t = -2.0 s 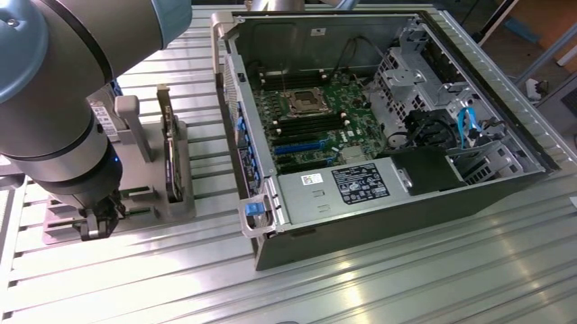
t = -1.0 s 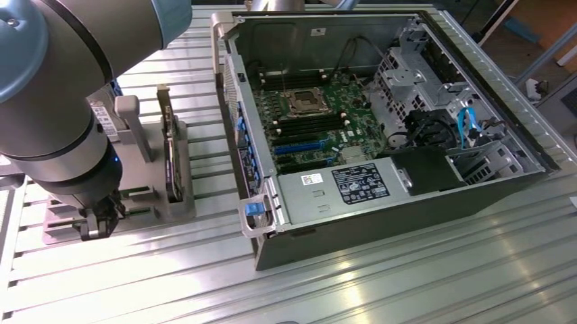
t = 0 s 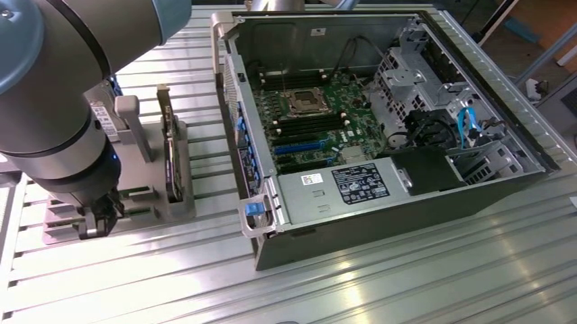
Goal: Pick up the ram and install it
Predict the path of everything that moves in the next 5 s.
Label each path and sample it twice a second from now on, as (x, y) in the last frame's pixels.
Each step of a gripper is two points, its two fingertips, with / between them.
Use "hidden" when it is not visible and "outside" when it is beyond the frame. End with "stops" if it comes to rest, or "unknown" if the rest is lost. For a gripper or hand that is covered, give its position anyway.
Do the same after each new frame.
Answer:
green RAM stick: (99, 219) (98, 218) (97, 217) (96, 217) (94, 216) (93, 214) (91, 212) (88, 210) (86, 207) (82, 204) (79, 201)
gripper: (115, 210)/(115, 211) (114, 209)/(114, 210) (113, 208)/(113, 209) (112, 207)/(112, 208) (111, 205)/(111, 207) (110, 204)/(110, 205) (109, 202)/(109, 203) (107, 200)/(107, 201) (105, 198)/(105, 199) (103, 195)/(103, 196) (100, 191)/(100, 192)

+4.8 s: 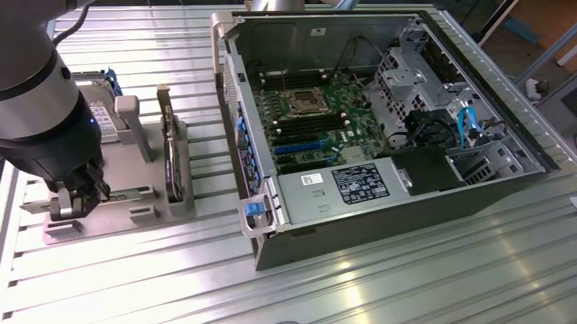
green RAM stick: (80, 202) (78, 199) (75, 197) (72, 195) (69, 193) (66, 189) (63, 186) (53, 173) (45, 164) (40, 158) (38, 156)
gripper: (101, 193)/(101, 194) (98, 190)/(98, 191) (96, 187)/(96, 188) (94, 184)/(94, 185) (92, 182)/(92, 183) (90, 180)/(90, 181) (88, 178)/(88, 179) (78, 165)/(78, 166) (66, 150)/(66, 152) (62, 146)/(62, 147) (59, 141)/(58, 143)

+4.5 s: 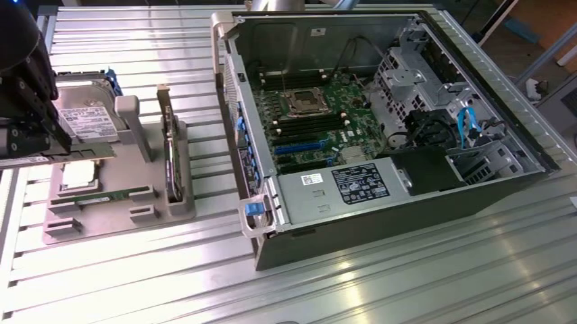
green RAM stick: (40, 158) (38, 156) (37, 154) (36, 152) (44, 151) (52, 149) (60, 148) (70, 146) (82, 145) (93, 143) (105, 141)
gripper: (62, 146)/(62, 147) (59, 141)/(58, 143) (56, 139)/(56, 140) (56, 139)/(56, 140) (60, 138)/(60, 140) (68, 137)/(68, 139) (81, 136)/(81, 137) (93, 134)/(93, 136) (110, 132)/(110, 134) (121, 131)/(121, 133) (132, 130)/(132, 131)

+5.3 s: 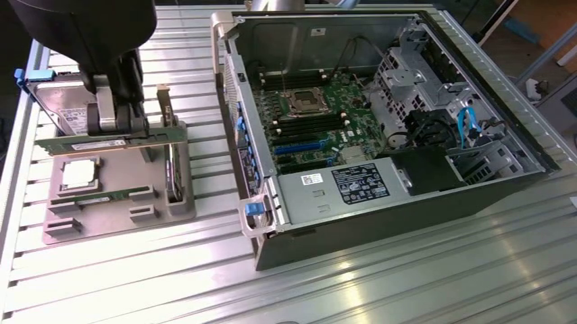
green RAM stick: (112, 140) (120, 139) (129, 138) (139, 137) (148, 136) (158, 135) (170, 133) (187, 132) (203, 130) (219, 128) (233, 126)
gripper: (138, 129)/(138, 131) (147, 128)/(147, 130) (157, 127)/(157, 128) (165, 126)/(165, 127) (174, 125)/(174, 126) (184, 124)/(184, 125) (193, 123)/(193, 124) (206, 121)/(206, 123) (224, 119)/(224, 121) (238, 117)/(238, 119) (255, 116)/(255, 117)

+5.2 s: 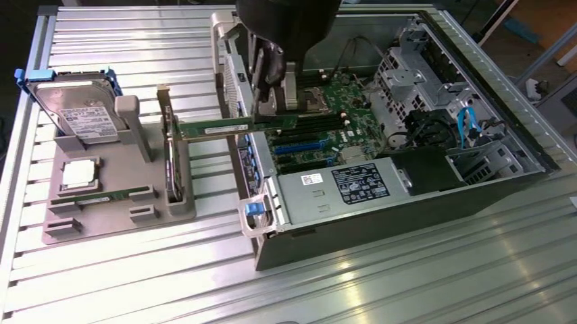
green RAM stick: (239, 125) (250, 124) (261, 122) (274, 121) (287, 120) (298, 118) (311, 116) (323, 115) (331, 114) (337, 113) (344, 113)
gripper: (261, 115)/(261, 116) (270, 114)/(271, 115) (280, 113)/(280, 114) (290, 111)/(291, 113) (304, 110)/(304, 111) (317, 108)/(318, 110) (331, 107)/(332, 108) (344, 105)/(345, 106) (354, 104)/(355, 105) (365, 103)/(365, 104) (366, 103)/(367, 104)

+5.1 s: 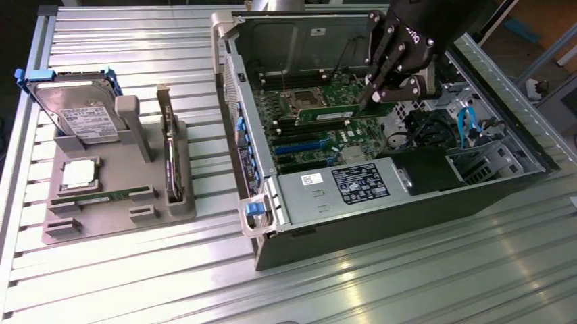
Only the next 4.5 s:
green RAM stick: (345, 112) (344, 108) (343, 104) (342, 100) (339, 94) (335, 89) (332, 83) (329, 78) (326, 73) (323, 68)
gripper: (366, 103)/(367, 104) (366, 102)/(366, 103) (363, 97)/(364, 98) (361, 93)/(362, 94) (358, 86)/(358, 88) (355, 81)/(355, 82) (352, 75)/(352, 76) (348, 68)/(348, 69) (345, 63)/(346, 64) (343, 59)/(343, 60)

